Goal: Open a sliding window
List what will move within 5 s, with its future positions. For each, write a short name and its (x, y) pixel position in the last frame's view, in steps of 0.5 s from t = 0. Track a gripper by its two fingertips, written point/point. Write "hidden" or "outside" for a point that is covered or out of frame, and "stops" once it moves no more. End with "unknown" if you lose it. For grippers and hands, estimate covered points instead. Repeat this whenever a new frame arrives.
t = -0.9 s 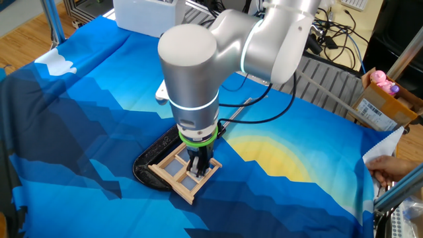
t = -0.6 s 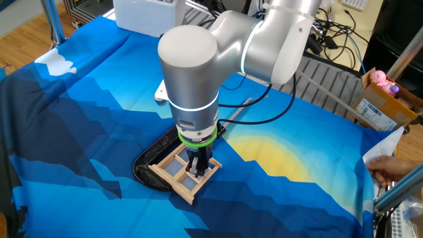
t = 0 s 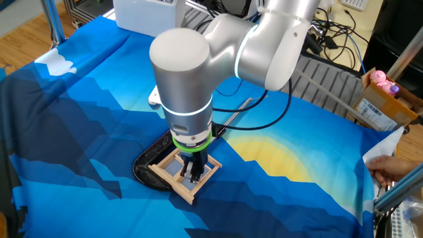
gripper: (197, 179)/(199, 173) (198, 176)/(199, 175) (198, 177)/(198, 177) (197, 178)/(197, 178) (196, 179)/(196, 179) (194, 181)/(194, 181) (192, 182)/(192, 182) (191, 183)/(191, 183) (196, 185)/(198, 179) (204, 175)/(205, 169) (205, 170)/(205, 170)

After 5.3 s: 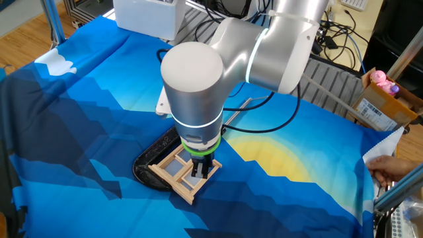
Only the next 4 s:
gripper: (205, 170)/(205, 170) (205, 169)/(205, 169) (206, 168)/(206, 168) (203, 169)/(203, 169) (201, 172)/(201, 172) (200, 172)/(200, 172) (201, 172)/(201, 172) (205, 168)/(205, 168) (209, 159)/(209, 159)

